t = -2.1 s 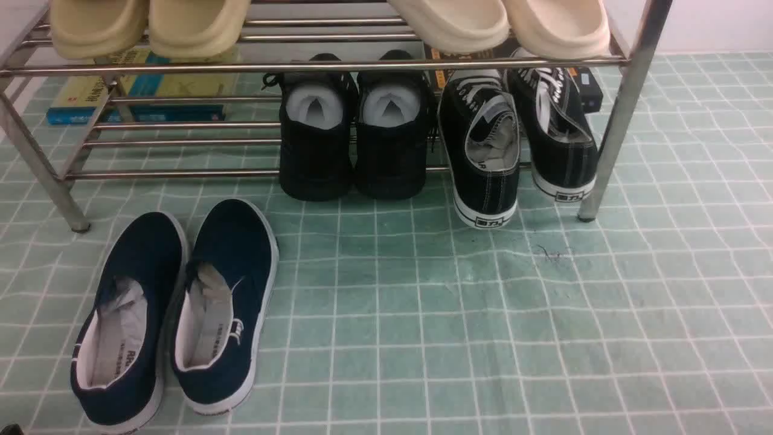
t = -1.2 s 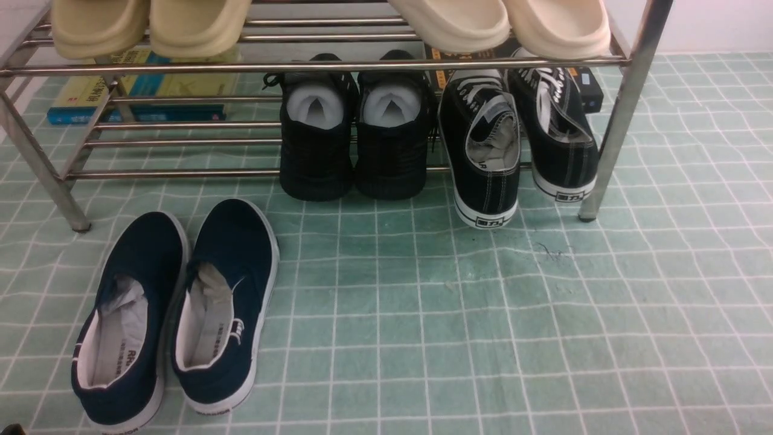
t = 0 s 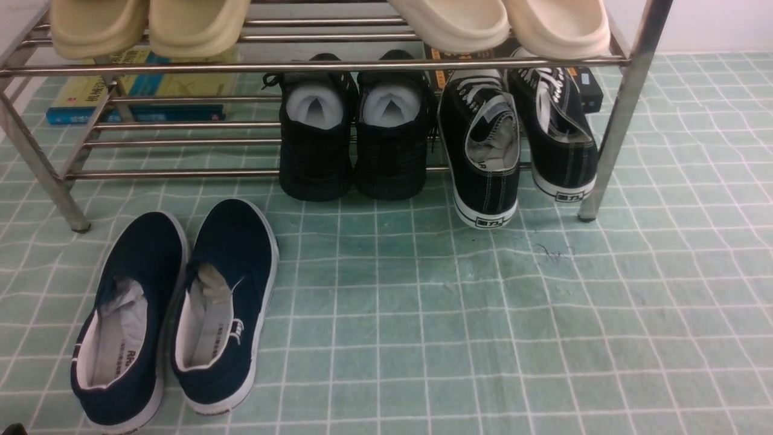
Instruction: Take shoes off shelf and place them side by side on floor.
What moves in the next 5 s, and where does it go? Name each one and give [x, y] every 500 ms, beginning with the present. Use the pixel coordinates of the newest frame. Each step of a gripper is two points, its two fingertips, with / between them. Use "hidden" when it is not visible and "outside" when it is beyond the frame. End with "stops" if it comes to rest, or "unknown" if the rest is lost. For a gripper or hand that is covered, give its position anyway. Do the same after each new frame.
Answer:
black canvas sneaker with white laces: [479, 145] [479, 145] [479, 145] [479, 145] [489, 147] [497, 153] [505, 249] [494, 310] [480, 316] [476, 328] [476, 328]
robot's right gripper: outside [586, 269]/[587, 269] [459, 176]/[470, 174] [422, 166]/[454, 160] [431, 168]/[433, 167] [445, 136]/[447, 136] [419, 251]/[423, 250] [438, 340]/[444, 338] [420, 276]/[426, 275] [416, 233]/[423, 233] [464, 186]/[464, 186]

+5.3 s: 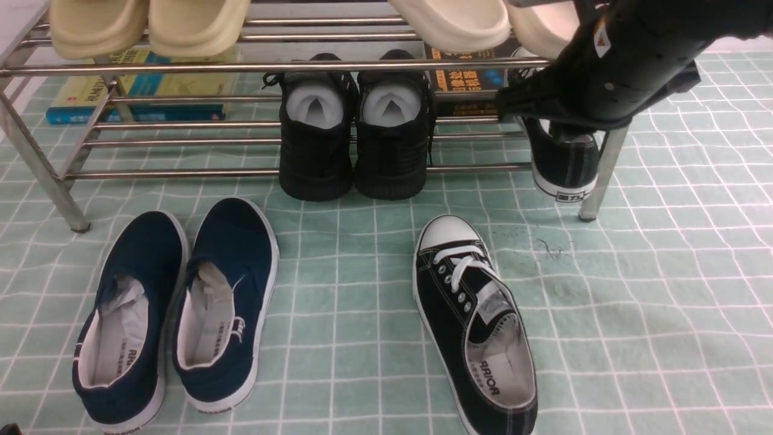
black canvas sneaker with white laces: [553, 126] [553, 126] [569, 135] [597, 151] [607, 248] [578, 290] [557, 310] [563, 324] stops
robot's right gripper: [515, 132]/[518, 131] [499, 129]/[530, 121] [492, 161]/[513, 153] [533, 171]/[535, 170] [558, 273]/[561, 272] [523, 306]/[526, 305] [493, 351]/[502, 352] [500, 399]/[539, 397] [598, 317]/[626, 309] outside [721, 292]/[721, 291]

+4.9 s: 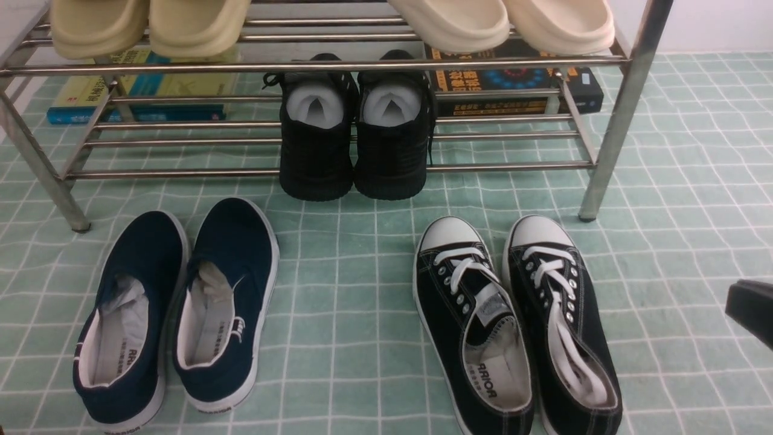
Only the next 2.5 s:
robot's right gripper: [732, 273]/[733, 273] [706, 316]/[707, 316] outside outside outside outside

